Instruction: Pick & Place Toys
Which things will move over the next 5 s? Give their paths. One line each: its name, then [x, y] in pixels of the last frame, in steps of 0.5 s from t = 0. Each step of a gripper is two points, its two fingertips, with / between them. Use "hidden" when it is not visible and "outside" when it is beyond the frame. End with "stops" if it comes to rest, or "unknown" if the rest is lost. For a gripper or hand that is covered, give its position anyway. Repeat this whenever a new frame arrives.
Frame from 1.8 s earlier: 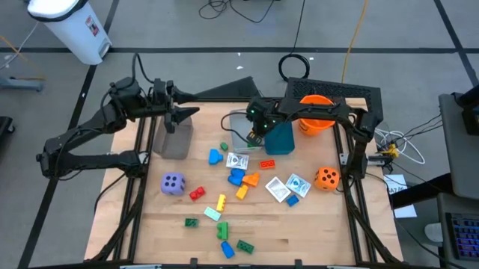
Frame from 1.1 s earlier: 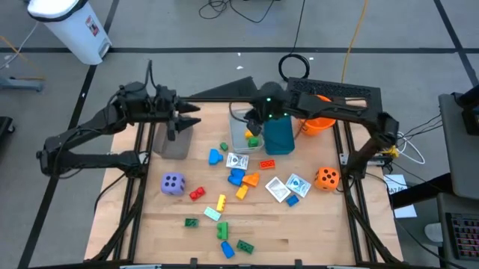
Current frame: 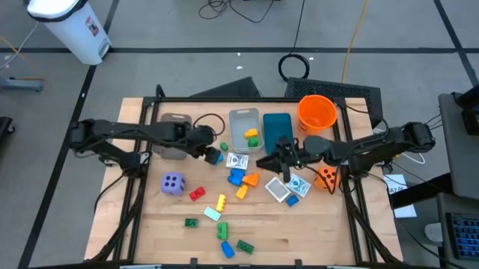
blue toy block: [216, 157] [216, 157] [216, 157] [216, 157] [218, 154] [218, 152] [211, 145] [205, 137] [224, 128] [238, 133] [249, 141]
dark grey plastic bin: [173, 137] [174, 139] [176, 141] [177, 143] [184, 143] [186, 143] [181, 142] [176, 140] stops
robot's left gripper: [205, 153]/[215, 157] [206, 157]/[216, 161] [209, 159]/[218, 161] [212, 161]/[220, 163] [217, 162]/[224, 164] [220, 161]/[221, 161] [215, 156]/[215, 157] [208, 149]/[208, 149] [223, 136]/[224, 137] [240, 147]/[240, 149] [247, 151]/[248, 153]
robot's right gripper: [257, 166]/[256, 164] [257, 171]/[257, 169] [257, 171]/[257, 169] [257, 171]/[257, 168] [257, 171]/[257, 168] [257, 171]/[257, 169] [257, 171]/[257, 169] [257, 171]/[257, 169] [256, 163]/[256, 161] [255, 144]/[255, 141] [255, 143]/[252, 139]

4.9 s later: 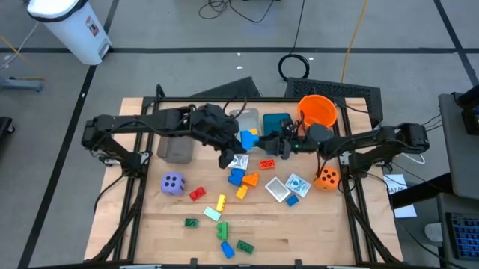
blue toy block: [249, 140] [252, 144] [253, 145] [252, 141] [250, 131] [247, 124] [245, 119] [248, 122] stops
robot's left gripper: [246, 151]/[246, 152] [250, 154]/[250, 156] [251, 154]/[251, 157] [239, 148]/[238, 154] [206, 119]/[204, 126] [196, 109]/[195, 118] [195, 113]/[194, 122] [192, 109]/[192, 117] [192, 109]/[192, 118] [192, 109]/[192, 118] [191, 103]/[192, 112]
robot's right gripper: [255, 143]/[252, 140] [254, 144]/[252, 141] [254, 145]/[252, 143] [255, 139]/[253, 137] [249, 128]/[250, 124] [238, 117]/[241, 113] [245, 120]/[248, 116] [249, 121]/[252, 117] [249, 122]/[253, 118] [248, 122]/[253, 116] [243, 105]/[249, 98]

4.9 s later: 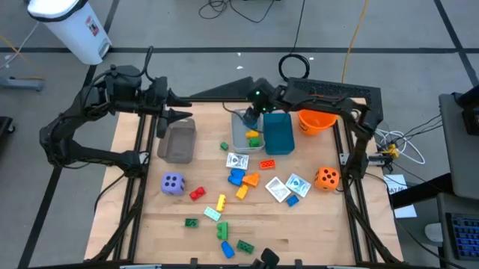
robot's left gripper: [192, 105]/[192, 114] [187, 113]/[188, 121] [180, 129]/[181, 136] [186, 142]/[190, 148] [211, 173]/[214, 180] [219, 176]/[221, 184] [219, 176]/[221, 184] [219, 173]/[222, 181] stops
robot's right gripper: [245, 110]/[251, 104] [231, 105]/[236, 98] [224, 138]/[226, 128] [244, 179]/[243, 169] [268, 184]/[269, 173] [289, 175]/[293, 165] [299, 184]/[303, 176] [298, 191]/[301, 184] [298, 182]/[298, 182] [304, 177]/[304, 177] [304, 174]/[308, 167]

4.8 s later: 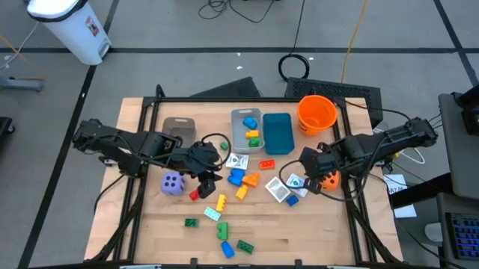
robot's right gripper: [305, 174]/[307, 171] [305, 177]/[311, 164] [301, 185]/[309, 172] [298, 186]/[304, 173] [288, 188]/[293, 175] [289, 196]/[295, 179] [294, 193]/[300, 176] [295, 189]/[303, 173] [296, 191]/[304, 175] stops

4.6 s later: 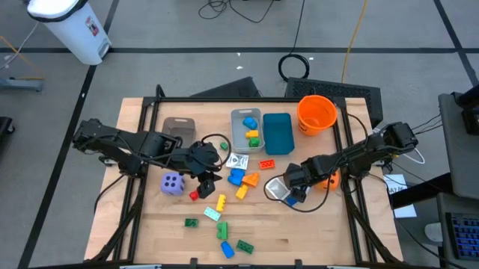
light blue card pack: [298, 185] [298, 185] [298, 185] [297, 183] [288, 171] [275, 150] [276, 143] [277, 143] [276, 143] [275, 142] [271, 140]
robot's left gripper: [219, 170]/[222, 178] [220, 168]/[222, 176] [220, 168]/[222, 176] [220, 167]/[223, 175] [234, 154]/[237, 159] [249, 139]/[253, 140] [267, 141]/[272, 141] [267, 137]/[272, 137] stops
robot's right gripper: [298, 191]/[305, 175] [299, 191]/[305, 175] [300, 190]/[306, 175] [299, 188]/[304, 175] [287, 181]/[290, 167] [273, 158]/[276, 142] [275, 154]/[278, 138] [278, 154]/[282, 138] [275, 153]/[279, 137] [274, 153]/[278, 137] [269, 152]/[274, 136]

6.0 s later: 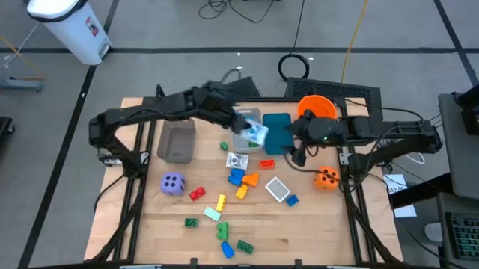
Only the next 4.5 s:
light blue card pack: [254, 132] [192, 129] [180, 119] [177, 121] [178, 132] [175, 130] stops
robot's left gripper: [246, 123]/[249, 125] [188, 123]/[192, 126] [173, 114]/[177, 116] [172, 118]/[176, 120] [172, 132]/[175, 134] [170, 124]/[173, 126] [169, 121]/[172, 123] [170, 121]/[173, 123] stops
robot's right gripper: [279, 146]/[284, 129] [279, 149]/[286, 135] [271, 160]/[275, 148] [271, 159]/[275, 147] [270, 157]/[275, 145] stops

